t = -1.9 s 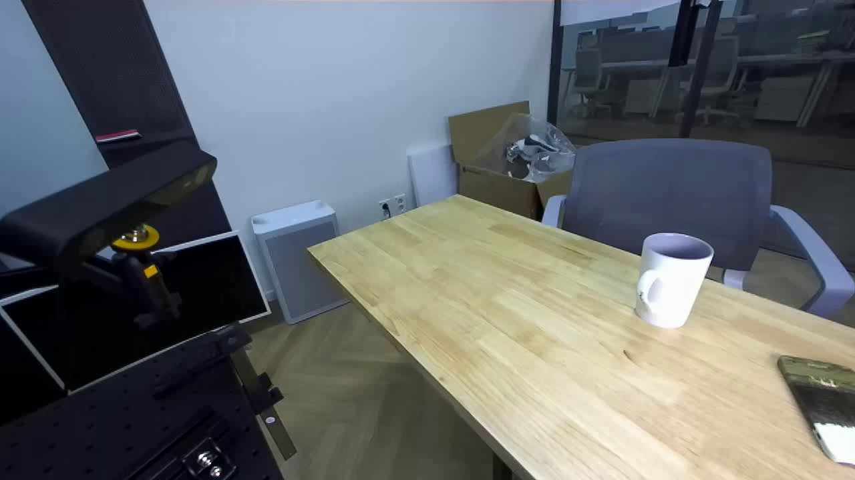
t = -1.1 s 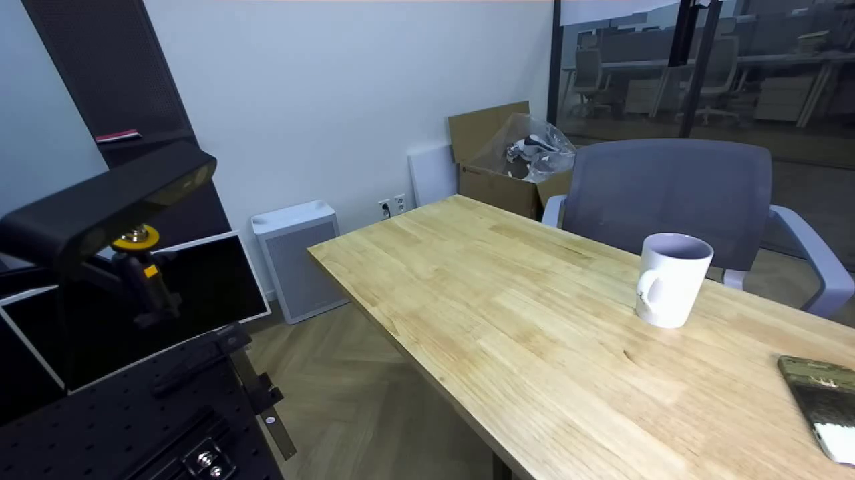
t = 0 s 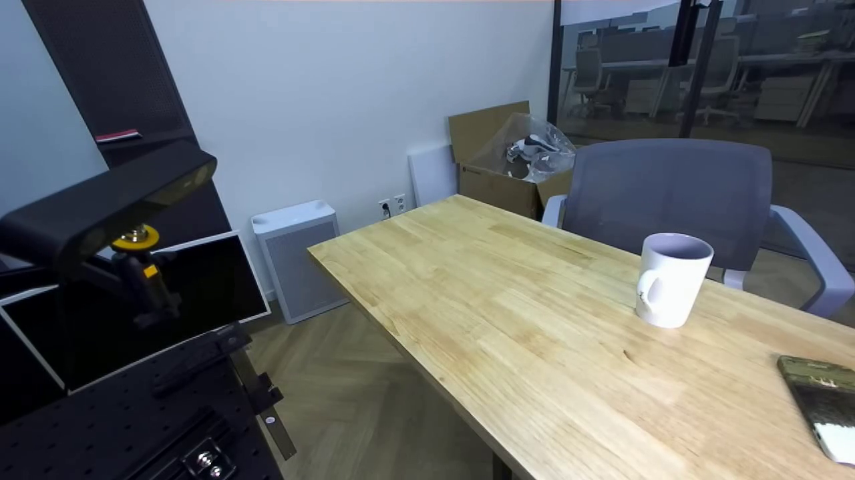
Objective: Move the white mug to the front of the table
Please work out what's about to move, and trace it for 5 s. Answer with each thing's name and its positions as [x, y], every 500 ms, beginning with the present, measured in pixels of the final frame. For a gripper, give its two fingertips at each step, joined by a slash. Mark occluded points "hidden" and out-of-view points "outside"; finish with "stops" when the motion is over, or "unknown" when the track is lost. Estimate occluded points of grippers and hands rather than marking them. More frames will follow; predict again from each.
gripper: outside outside/[820, 24] outside/[840, 51] [841, 128]/[733, 117] [739, 157]/[659, 154] [713, 163]/[642, 162] [701, 168]/[635, 159] [698, 170]/[633, 162] [677, 195]/[616, 185] [665, 219]/[605, 207] [663, 234]/[603, 220]

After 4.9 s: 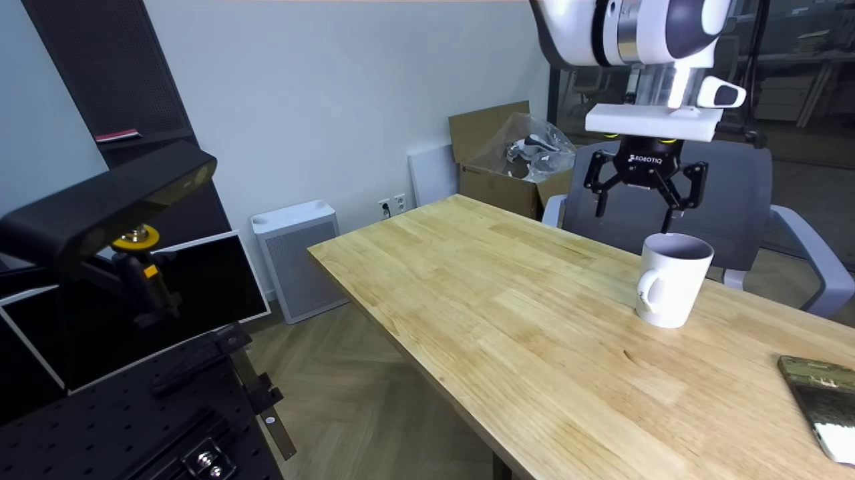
white mug: [675, 280] [675, 280] [675, 280] [685, 285] [684, 286] [683, 287] [675, 287] [678, 290] [696, 275] [718, 255] [706, 247]
gripper: [662, 233]/[602, 218] [681, 247]/[619, 232] [684, 263]/[620, 248] [675, 274]/[611, 260] [673, 278]/[609, 264] [668, 280]/[615, 269] [655, 283]/[633, 278] [652, 282]/[645, 280] [666, 278]/[658, 276] [694, 244]/[686, 242] [679, 238]/[671, 237]

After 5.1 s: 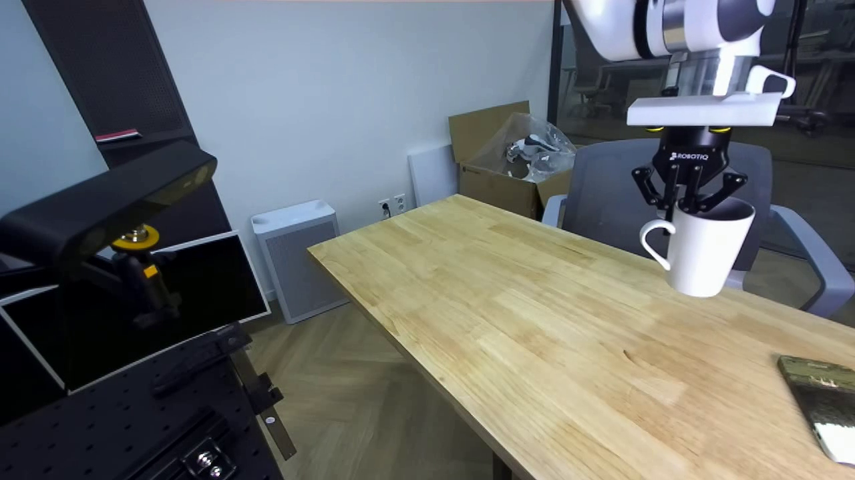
white mug: [703, 247] [664, 257] [629, 270] [606, 294] [586, 320] [565, 345] [564, 349] stops
gripper: [676, 238]/[668, 236] [637, 246]/[630, 245] [603, 257]/[596, 256] [563, 281]/[555, 279] [534, 308]/[526, 306] [538, 330]/[530, 327] [538, 335]/[531, 332] [543, 334]/[536, 332] [543, 337]/[536, 334] [542, 340]/[535, 338] [565, 342]/[535, 331]

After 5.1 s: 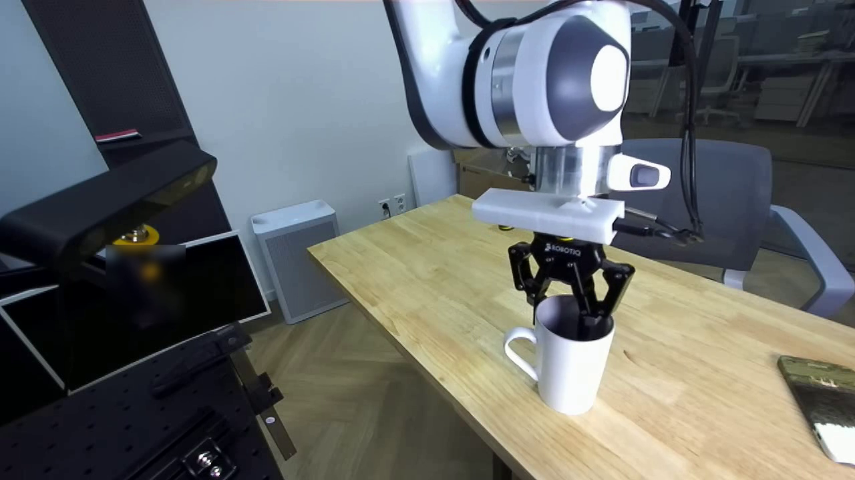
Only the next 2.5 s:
gripper: [580, 337]/[541, 322] [633, 290]/[563, 275] [664, 243]/[592, 236] [708, 205]/[628, 202] stops

